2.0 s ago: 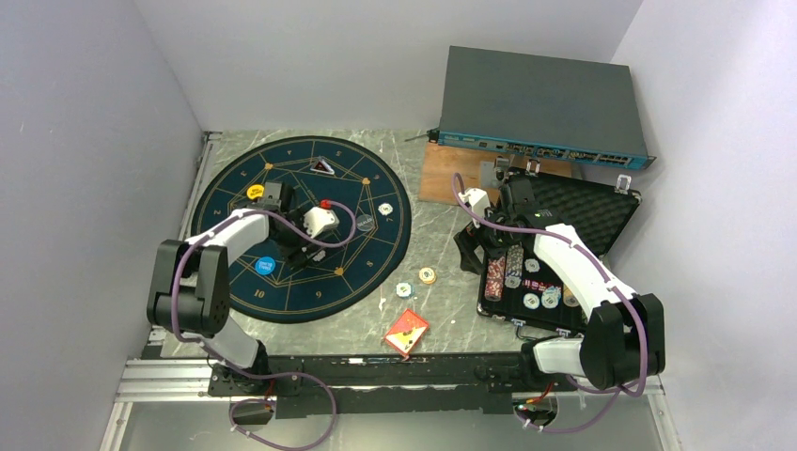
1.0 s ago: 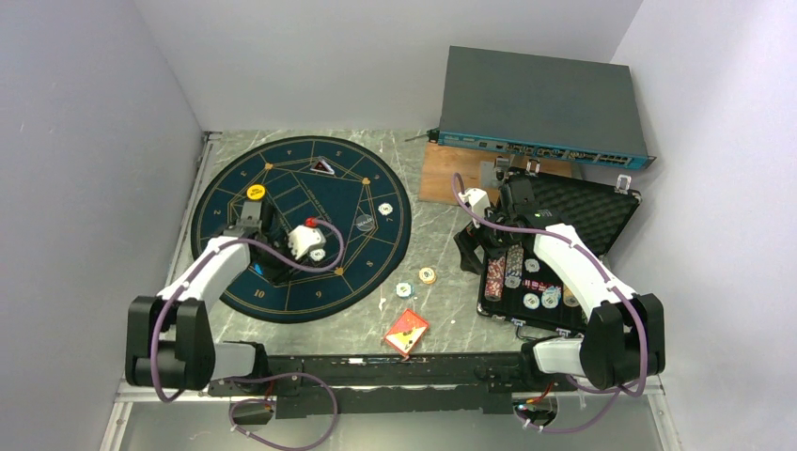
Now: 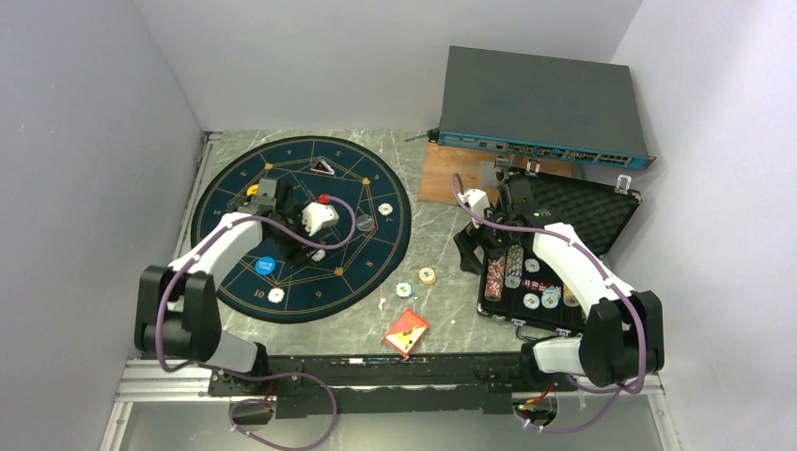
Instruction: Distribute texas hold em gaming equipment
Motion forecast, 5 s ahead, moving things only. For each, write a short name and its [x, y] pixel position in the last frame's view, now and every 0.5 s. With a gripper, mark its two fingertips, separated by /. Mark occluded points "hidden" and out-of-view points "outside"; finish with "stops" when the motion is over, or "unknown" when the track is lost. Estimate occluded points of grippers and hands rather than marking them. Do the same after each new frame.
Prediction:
robot's left gripper: [295, 240]/[307, 263] [314, 245]/[323, 262] [312, 246]/[317, 255] [256, 194]/[265, 202] [232, 176]/[241, 182] [227, 173]/[249, 185] [253, 187]/[275, 199] [258, 196]/[280, 209] [258, 198]/[281, 211] [258, 199]/[280, 211] [246, 200]/[268, 207]
robot's right gripper: [462, 268]/[483, 246] [462, 268]/[483, 246] [462, 268]/[483, 246] [462, 268]/[483, 246] [462, 269]/[482, 247] [460, 270]/[480, 248] [434, 281]/[447, 254] [423, 287]/[433, 261] [426, 278]/[430, 266] [424, 275]/[428, 264] [380, 251]/[383, 239]

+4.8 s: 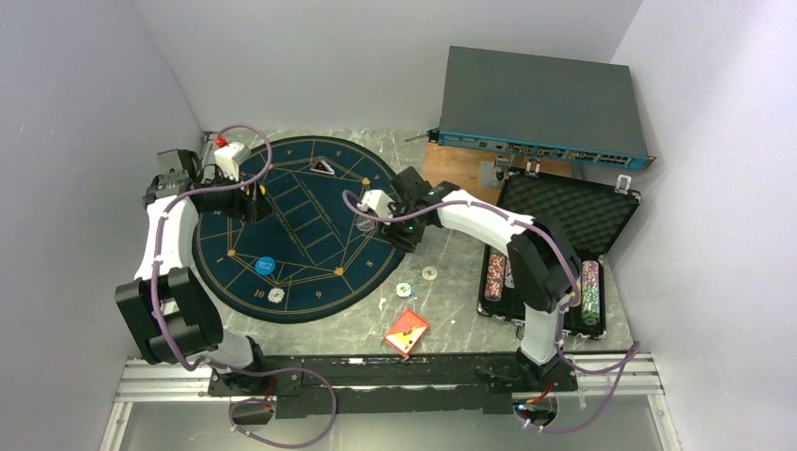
robot's left gripper: [253, 201]/[275, 210] [237, 199]/[260, 203] [238, 201]/[262, 206] [254, 207]/[277, 215] stops
robot's right gripper: [398, 251]/[402, 240] [348, 259]/[350, 247] [374, 266]/[380, 238] [426, 281]/[433, 262] [425, 277]/[430, 263] [424, 277]/[428, 265] [412, 255]/[414, 247] [423, 276]/[429, 258] [425, 281]/[431, 261] [426, 277]/[430, 265] [415, 259]/[418, 248]

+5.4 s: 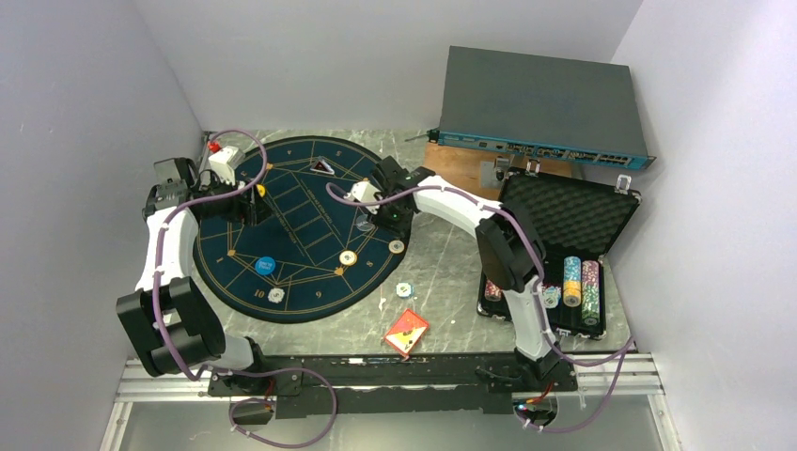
yellow-edged poker chip: [396, 247] [396, 247] hidden hidden hidden hidden hidden [382, 225] stops
robot's left gripper: [252, 204]/[274, 211] [251, 203]/[274, 211] [250, 203]/[273, 211] [247, 203]/[270, 210] [244, 204]/[268, 211] [244, 205]/[268, 212] [285, 220]/[305, 235] [330, 244]/[344, 264] [341, 247]/[352, 267] [344, 248]/[350, 259] [329, 240]/[335, 250]
robot's right gripper: [395, 237]/[397, 229] [390, 248]/[399, 226] [396, 259]/[404, 238] [397, 252]/[401, 241] [385, 239]/[389, 229] [383, 235]/[391, 218] [398, 232]/[408, 211] [443, 272]/[454, 252] [443, 261]/[456, 241] stops

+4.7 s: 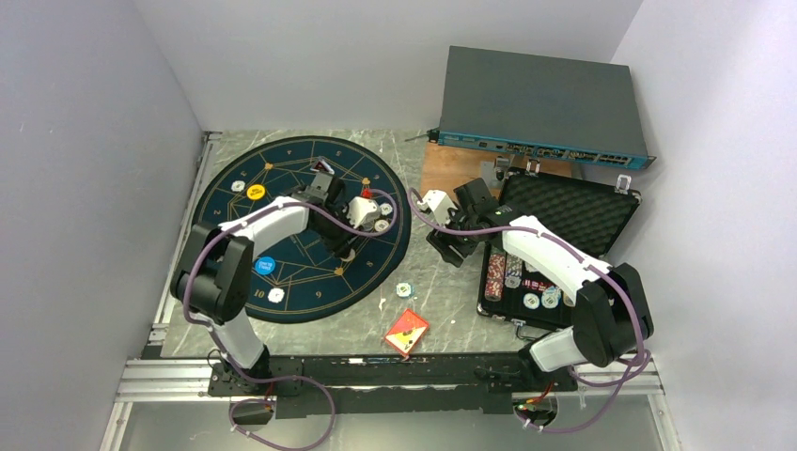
yellow-edged poker chip: [347, 254] [347, 254] [347, 254] [347, 254] [347, 254] [347, 254] hidden hidden hidden [262, 207] [233, 187]
robot's left gripper: [341, 245]/[347, 255] [285, 251]/[293, 260] [251, 280]/[260, 288] [246, 277]/[263, 296] [293, 231]/[309, 254] [325, 237]/[339, 258] [341, 236]/[354, 257] [345, 243]/[351, 254] [328, 240]/[334, 249] [256, 198]/[266, 204] [231, 177]/[240, 182]

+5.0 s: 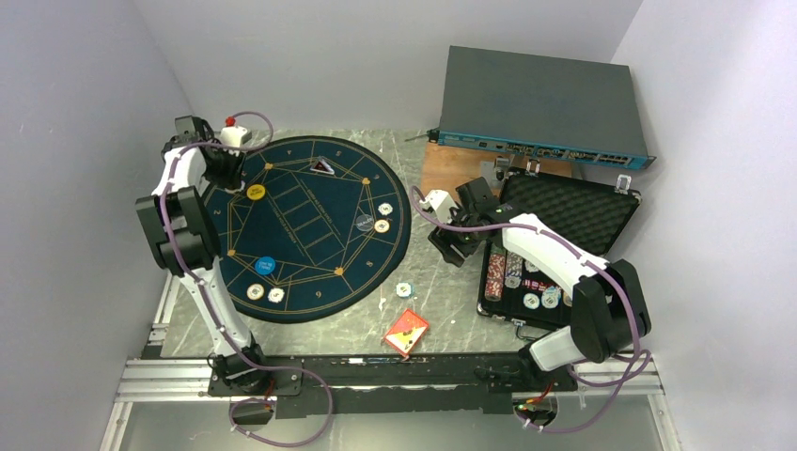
yellow-edged poker chip: [233, 187] hidden hidden hidden [248, 171] hidden hidden hidden [248, 171] [248, 171] hidden
blue-green-edged poker chip: [403, 289] [403, 289] [403, 289] [403, 289] [403, 289] hidden hidden hidden hidden hidden [333, 233]
blue-green-edged poker chip: [403, 289] [403, 289] [403, 289] [403, 289] [403, 289] hidden hidden hidden hidden hidden [333, 233]
robot's left gripper: [231, 181]/[240, 186] [238, 162]/[247, 167] [239, 163]/[261, 175] [238, 156]/[266, 170] [247, 183]/[276, 193] [239, 183]/[268, 190] [239, 183]/[268, 190] [239, 183]/[267, 190] [234, 185]/[262, 190] [233, 188]/[259, 190] [240, 196]/[265, 200]
robot's right gripper: [446, 260]/[459, 241] [446, 261]/[459, 243] [446, 264]/[459, 245] [427, 284]/[436, 261] [406, 298]/[413, 272] [405, 304]/[410, 280] [405, 295]/[408, 283] [394, 283]/[396, 271] [367, 261]/[370, 249] [336, 240]/[339, 228] [356, 250]/[364, 226]

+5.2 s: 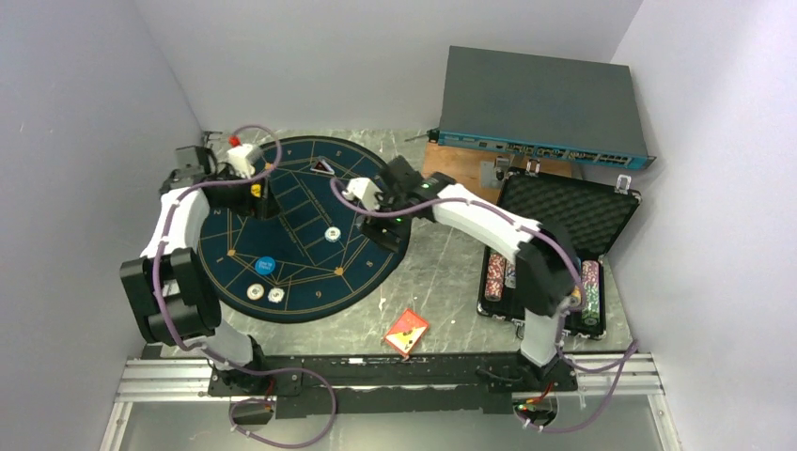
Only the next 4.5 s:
blue-green-edged poker chip: [333, 233] [333, 233] [333, 233] [333, 233] [333, 233] hidden [365, 279] [365, 279] hidden hidden
robot's left gripper: [260, 203]/[283, 211] [312, 223]/[329, 238] [325, 225]/[338, 237] [328, 224]/[340, 237] [330, 227]/[338, 235] [330, 218]/[338, 225] [339, 204]/[344, 209] [342, 227]/[355, 248] [363, 254]/[371, 279] [365, 262]/[371, 283]
robot's right gripper: [380, 250]/[389, 226] [440, 284]/[451, 260] [440, 277]/[451, 252] [440, 276]/[452, 252] [441, 276]/[452, 252] [441, 275]/[453, 251] [441, 273]/[453, 249] [445, 271]/[457, 248] [451, 264]/[465, 242] [451, 264]/[465, 242]

